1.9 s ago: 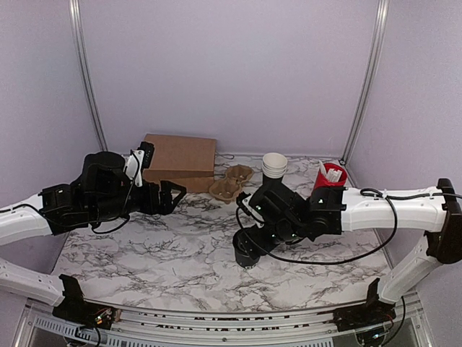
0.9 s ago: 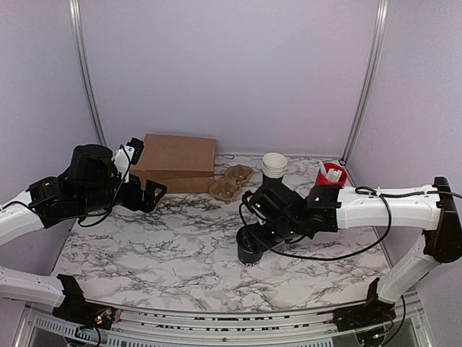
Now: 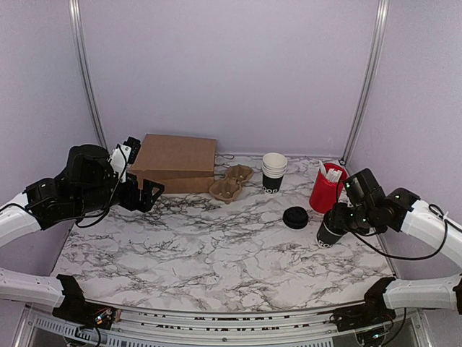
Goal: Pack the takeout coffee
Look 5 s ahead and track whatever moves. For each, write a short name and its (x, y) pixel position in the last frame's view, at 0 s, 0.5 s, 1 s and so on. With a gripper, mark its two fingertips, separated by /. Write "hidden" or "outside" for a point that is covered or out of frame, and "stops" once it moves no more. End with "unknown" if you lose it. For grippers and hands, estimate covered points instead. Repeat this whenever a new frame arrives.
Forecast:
brown paper bag: (175, 164) (175, 164) (175, 164) (175, 164) (175, 164) (175, 164) (175, 164) (175, 163) (173, 161) (171, 159) (185, 150)
robot's left gripper: (135, 179)/(163, 188) (135, 178)/(163, 188) (135, 178)/(163, 188) (135, 179)/(163, 188) (142, 186)/(169, 194) (152, 178)/(182, 181) (183, 156)/(208, 160) (202, 155)/(223, 161) (193, 162)/(209, 170) (199, 164)/(200, 165) (185, 121)/(186, 121)
robot's right gripper: (330, 218)/(348, 222) (329, 218)/(351, 223) (326, 216)/(353, 223) (329, 211)/(357, 218) (334, 202)/(361, 209) (338, 191)/(364, 196) (344, 187)/(369, 190) (345, 186)/(370, 189) (343, 188)/(368, 190) (342, 188)/(367, 191) (336, 191)/(361, 193)

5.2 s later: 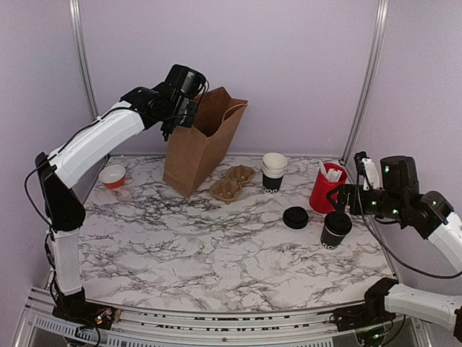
brown paper bag: (201, 142) (161, 152) (142, 167) (144, 164) (146, 164) (148, 165) (146, 165) (147, 167) stops
brown pulp cup carrier: (232, 183) (232, 183) (232, 183) (232, 184) (233, 187) (232, 195) (222, 217) (222, 218) stops
robot's left gripper: (174, 111)/(175, 111) (145, 117)/(145, 117) (122, 136)/(123, 136) (113, 134)/(113, 134) (111, 136)/(111, 136) (112, 136)/(113, 136) (114, 136)/(114, 136) (114, 139)/(114, 139) stops
robot's right gripper: (327, 195)/(352, 196) (273, 199)/(299, 193) (219, 202)/(235, 192) (211, 208)/(225, 196) (219, 206)/(230, 196) (216, 230)/(226, 219) (198, 243)/(213, 229) (213, 217)/(228, 203) (215, 223)/(227, 209) (219, 229)/(229, 217) (220, 228)/(228, 218)

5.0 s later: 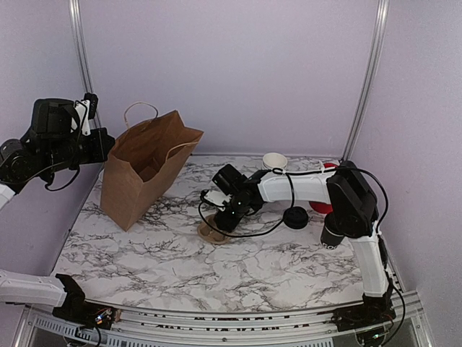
brown paper bag: (145, 168) (147, 169) (150, 174) (152, 178) (154, 177) (157, 178) (159, 178) (163, 180) (171, 183) (177, 185) (178, 185)
brown pulp cup carrier: (222, 220) (222, 220) (221, 220) (226, 215) (234, 203) (243, 187) (241, 161) (205, 158) (202, 179) (204, 187) (208, 188)
robot's left gripper: (113, 141)/(113, 141) (113, 141)/(113, 141) (117, 145)/(117, 145) (122, 152)/(122, 152) (125, 153)/(125, 153) (129, 154)/(129, 154) (135, 156)/(136, 156) (146, 160)/(146, 160) (148, 166)/(149, 166) (151, 164)/(151, 164) (155, 161)/(155, 161)
robot's right gripper: (220, 228)/(228, 218) (219, 228)/(228, 217) (218, 227)/(226, 217) (223, 219)/(231, 211) (230, 208)/(241, 201) (241, 188)/(253, 180) (237, 159)/(251, 153) (198, 156)/(213, 148) (194, 172)/(208, 163) (200, 180)/(214, 172) (205, 188)/(219, 180)

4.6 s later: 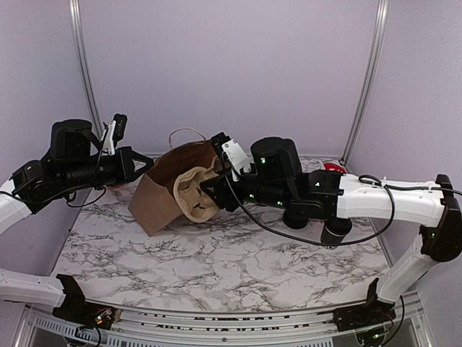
brown paper bag: (178, 185) (178, 185) (183, 188) (194, 194) (199, 198) (200, 202) (199, 206) (199, 207) (194, 208) (193, 207) (204, 202)
brown pulp cup carrier: (204, 188) (210, 188) (212, 193) (214, 205) (215, 215) (214, 226) (214, 239) (217, 243) (218, 245) (218, 240) (219, 228)
robot's left gripper: (152, 163)/(152, 163) (155, 160)/(155, 160) (161, 162)/(161, 162) (178, 181)/(179, 181) (178, 182)/(179, 182) (189, 214)/(189, 214) (195, 234)/(195, 234) (197, 232)/(197, 232) (198, 234)/(198, 234) (194, 226)/(194, 226) (194, 208)/(194, 208)
robot's right gripper: (201, 185)/(215, 177) (206, 188)/(220, 179) (210, 186)/(224, 178) (213, 174)/(228, 168) (217, 200)/(231, 192) (228, 243)/(242, 231) (223, 248)/(238, 234) (218, 251)/(234, 236) (213, 249)/(227, 233) (219, 240)/(229, 230) (225, 224)/(239, 213)

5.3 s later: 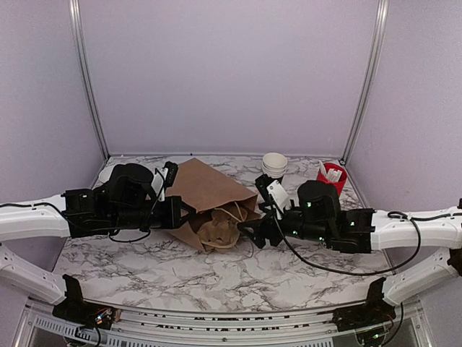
brown paper bag: (202, 201) (197, 202) (197, 205) (191, 208) (191, 206) (188, 205) (185, 203) (181, 201) (180, 201) (178, 202) (177, 199)
brown pulp cup carrier: (219, 227) (217, 226) (218, 229) (217, 231) (212, 238) (213, 240) (212, 238) (210, 233) (210, 234) (211, 238) (230, 246)
robot's left gripper: (194, 212)/(195, 212) (194, 212)/(195, 212) (201, 214)/(202, 214) (203, 222)/(203, 222) (199, 232)/(199, 232) (194, 228)/(195, 228) (192, 225)/(193, 225) (189, 221)/(189, 221) (190, 222)/(190, 222) (188, 224)/(188, 224) (183, 217)/(183, 217)
robot's right gripper: (239, 225)/(259, 207) (247, 242)/(253, 235) (212, 229)/(223, 220) (220, 237)/(234, 224) (221, 258)/(240, 246) (226, 256)/(242, 250) (224, 252)/(230, 251) (236, 251)/(244, 249) (226, 244)/(240, 243) (229, 244)/(230, 244) (248, 252)/(248, 252)

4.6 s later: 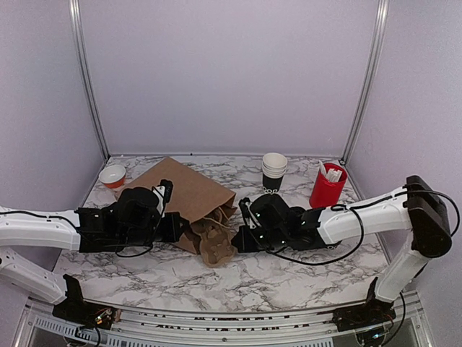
brown paper bag: (178, 202) (176, 198) (173, 195) (170, 192) (166, 191) (165, 191) (165, 190) (164, 188) stops
brown pulp cup carrier: (212, 239) (237, 248) (260, 250) (236, 262) (236, 262) (233, 261) (219, 260) stops
robot's left gripper: (187, 223)/(188, 223) (180, 214)/(181, 214) (175, 196)/(175, 196) (166, 181)/(166, 180) (158, 174)/(158, 174) (156, 171)/(156, 171) (152, 168)/(152, 168) (148, 168)/(149, 168) (138, 168)/(139, 168) (137, 165)/(137, 165) (137, 164)/(137, 164)
robot's right gripper: (233, 242)/(233, 242) (258, 256)/(258, 256) (277, 261)/(277, 261) (246, 272)/(260, 272) (252, 263)/(265, 257) (265, 288)/(273, 283) (219, 275)/(232, 267) (220, 262)/(235, 244) (214, 264)/(225, 244) (216, 269)/(224, 253) (219, 263)/(225, 253)

